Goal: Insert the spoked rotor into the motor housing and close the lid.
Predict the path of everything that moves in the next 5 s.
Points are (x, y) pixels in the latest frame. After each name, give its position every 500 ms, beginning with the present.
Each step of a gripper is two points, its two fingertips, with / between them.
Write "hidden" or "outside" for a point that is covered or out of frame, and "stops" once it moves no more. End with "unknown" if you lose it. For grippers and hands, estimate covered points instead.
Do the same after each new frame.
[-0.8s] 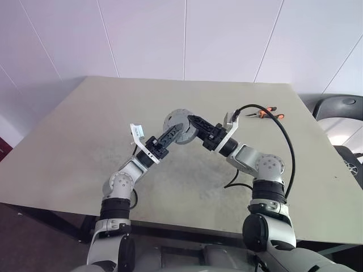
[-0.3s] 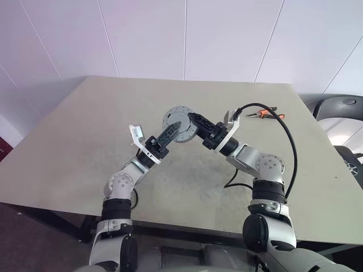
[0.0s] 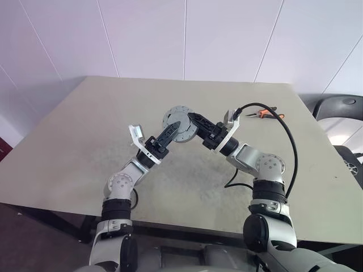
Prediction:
grey round motor housing: (180, 124) (186, 128) (188, 132) (152, 133) (126, 134) (128, 134) (130, 135) (127, 137) (121, 139) (124, 139) (125, 139)
left gripper: (180, 122)/(179, 129) (182, 125)/(181, 131) (183, 124)/(181, 131) (149, 125)/(148, 132) (123, 126)/(124, 133) (124, 126)/(125, 133) (126, 127)/(127, 134) (126, 125)/(126, 135) (115, 128)/(116, 139) (102, 124)/(105, 136) (110, 124)/(110, 136)
right gripper: (188, 114)/(189, 121) (188, 111)/(189, 120) (187, 112)/(189, 123) (194, 108)/(195, 120) (198, 105)/(200, 117) (197, 105)/(200, 117) (196, 106)/(199, 117) (195, 106)/(198, 118) (195, 108)/(198, 118) (193, 109)/(197, 118) (190, 112)/(194, 120)

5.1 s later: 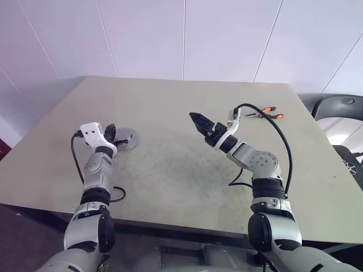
left gripper: (113, 124)/(112, 137) (117, 130)/(116, 141) (129, 130)/(125, 141) (126, 121)/(123, 133) (125, 124)/(122, 136) (125, 128)/(122, 139) (125, 124)/(123, 135) (140, 114)/(133, 119) (159, 122)/(147, 118) (165, 126)/(153, 120) (171, 129)/(160, 121)
right gripper: (189, 113)/(194, 121) (188, 113)/(193, 120) (188, 112)/(193, 119) (188, 112)/(193, 119) (188, 112)/(193, 119) (188, 112)/(193, 119) (188, 111)/(193, 118) (186, 113)/(194, 116) (183, 119)/(196, 117) (186, 122)/(198, 117) (189, 126)/(201, 117)

